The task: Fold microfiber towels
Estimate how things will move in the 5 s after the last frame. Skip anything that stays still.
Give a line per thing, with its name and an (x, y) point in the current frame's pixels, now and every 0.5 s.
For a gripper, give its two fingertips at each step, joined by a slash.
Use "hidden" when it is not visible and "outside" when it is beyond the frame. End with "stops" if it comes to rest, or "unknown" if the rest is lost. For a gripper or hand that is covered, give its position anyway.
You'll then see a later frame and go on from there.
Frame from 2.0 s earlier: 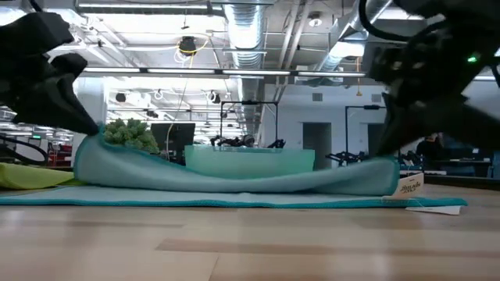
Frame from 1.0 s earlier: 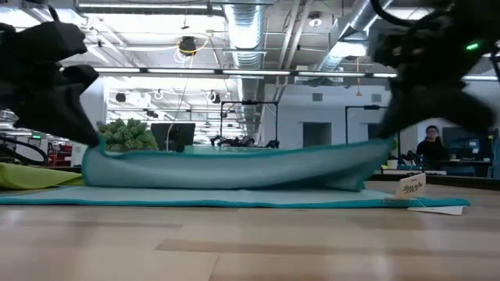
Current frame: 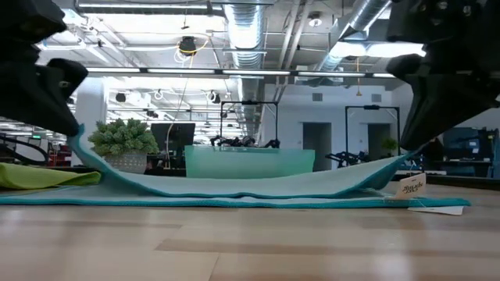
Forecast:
robot's left gripper: (75, 132)/(75, 132) (50, 122)/(50, 122) (31, 154)/(31, 154) (46, 149)/(46, 149) (34, 159)/(29, 159) (50, 154)/(18, 156) (66, 154)/(43, 156) (109, 143)/(93, 141) outside (132, 158)/(128, 160) (112, 194)/(112, 194)
robot's right gripper: (408, 147)/(407, 147) (417, 127)/(417, 127) (447, 161)/(445, 161) (438, 159)/(437, 158) (465, 169)/(460, 168) (470, 167)/(464, 166) (496, 184)/(474, 180) (436, 136)/(418, 134) (401, 197)/(394, 194) (348, 169)/(349, 168) (366, 192)/(366, 191)

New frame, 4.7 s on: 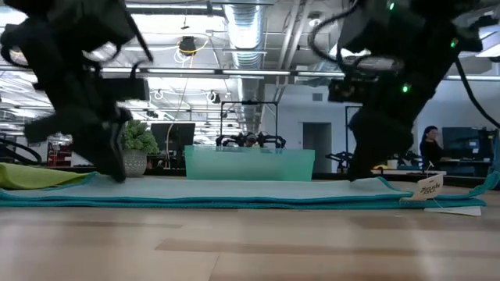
teal-edged microfiber towel: (234, 192) (224, 197) (213, 202) (202, 207) (192, 212) (193, 216) (217, 220) (255, 222) stops
robot's left gripper: (122, 182)/(122, 182) (98, 180)/(97, 181) (125, 190)/(124, 190) (124, 135)/(123, 135) (186, 144)/(186, 144) (174, 118)/(173, 118) (158, 212)/(156, 212) (229, 180)/(229, 179) (243, 15)/(242, 12) outside (246, 17)/(246, 12)
robot's right gripper: (348, 181)/(348, 181) (372, 167)/(372, 166) (335, 190)/(336, 189) (270, 138)/(271, 138) (275, 184)/(276, 184) (209, 188)/(209, 187) (230, 145)/(229, 144) (307, 102)/(306, 103) outside outside outside

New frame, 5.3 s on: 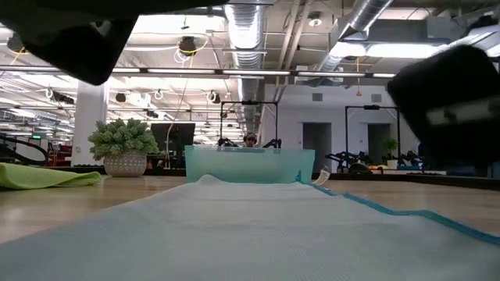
teal-edged microfiber towel: (255, 222) (243, 176) (234, 185) (263, 205) (264, 207) (268, 207) (289, 212) (300, 222) (306, 226) stops
robot's left gripper: outside (230, 162)/(230, 163) (195, 197)/(195, 199) (207, 181)/(207, 183) (196, 165)/(196, 166) (178, 162)/(178, 163) (175, 166)/(175, 167) (174, 186)/(173, 188) (192, 180)/(192, 181) (186, 116)/(186, 116) (181, 155)/(181, 156)
robot's right gripper: outside outside (320, 183)/(320, 183) (305, 193)/(303, 190) (327, 208)/(315, 202) (320, 203)/(319, 203) (338, 189)/(337, 188) (370, 183)/(366, 182) (405, 205)/(377, 194) (303, 142)/(287, 142) (243, 151)/(242, 151)

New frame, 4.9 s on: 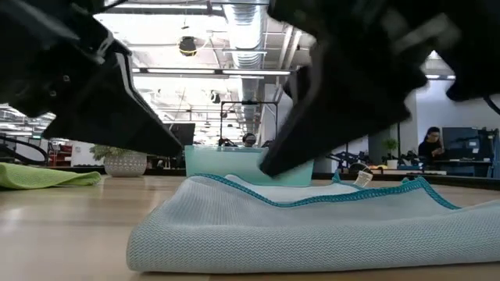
teal-edged microfiber towel: (306, 226) (306, 226) (306, 226) (302, 226) (299, 220) (303, 213) (309, 211) (302, 210) (296, 208) (295, 210) (292, 206)
robot's left gripper: (180, 149)/(180, 150) (186, 158)/(186, 159) (185, 159)/(185, 160) (185, 159)/(185, 160) (188, 153)/(189, 154) (207, 140)/(213, 146) (240, 159)/(262, 147) (242, 135)/(266, 113) (243, 157)/(266, 137) (255, 142)/(267, 132) (259, 92)/(259, 92)
robot's right gripper: (262, 170)/(258, 167) (217, 202)/(215, 193) (211, 192)/(211, 189) (228, 162)/(228, 162) (245, 132)/(245, 132) (248, 140)/(248, 139) (251, 134)/(251, 134) (255, 124)/(255, 124) (249, 105)/(249, 105) (249, 105)/(249, 105) (414, 108)/(369, 113)

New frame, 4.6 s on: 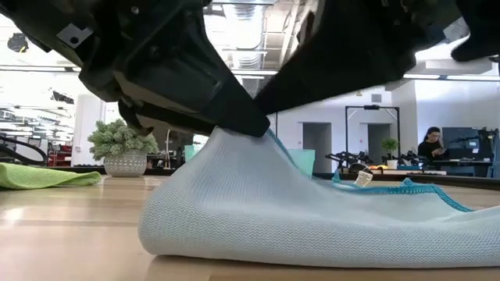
teal-edged microfiber towel: (295, 210) (291, 205) (287, 200) (287, 191) (302, 163) (314, 144) (312, 164) (309, 184) (312, 187) (312, 194) (316, 192)
robot's left gripper: (258, 136)/(264, 131) (256, 90)/(256, 90) (255, 93)/(255, 93) (252, 92)/(252, 92) outside outside (228, 104)/(228, 105) (234, 131)/(234, 131) (233, 152)/(234, 152) (233, 154)/(234, 154) (226, 144)/(236, 155)
robot's right gripper: (255, 111)/(254, 110) (451, 109)/(386, 115) (398, 215)/(363, 193) (402, 199)/(393, 195) outside outside (361, 128)/(360, 128) (345, 141)/(345, 141) (333, 145)/(333, 145) (335, 182)/(335, 180) (340, 169)/(341, 166)

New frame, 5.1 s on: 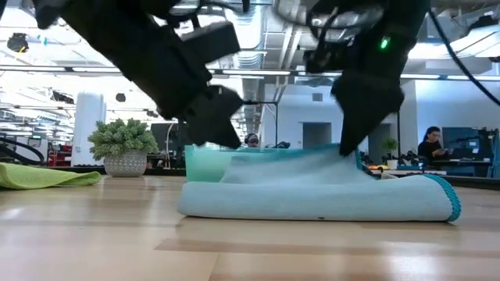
teal-edged microfiber towel: (316, 192) (316, 195) (316, 198) (315, 198) (314, 198) (300, 195) (280, 195) stops
robot's left gripper: (225, 133)/(237, 144) (226, 152)/(238, 164) (202, 159)/(211, 168) (226, 185)/(228, 186) (230, 173)/(230, 173) (221, 146)/(221, 146) (216, 146)/(218, 147) (215, 158)/(228, 168) (192, 142)/(202, 149) (192, 141)/(202, 147) (194, 130)/(208, 136)
robot's right gripper: (345, 154)/(346, 150) (331, 148)/(331, 143) (346, 180)/(344, 176) (318, 136)/(316, 135) (334, 195)/(332, 193) (355, 177)/(353, 176) (361, 192)/(357, 191) (498, 176)/(491, 177) (314, 172)/(318, 173) (291, 193)/(302, 197) (300, 193)/(300, 193)

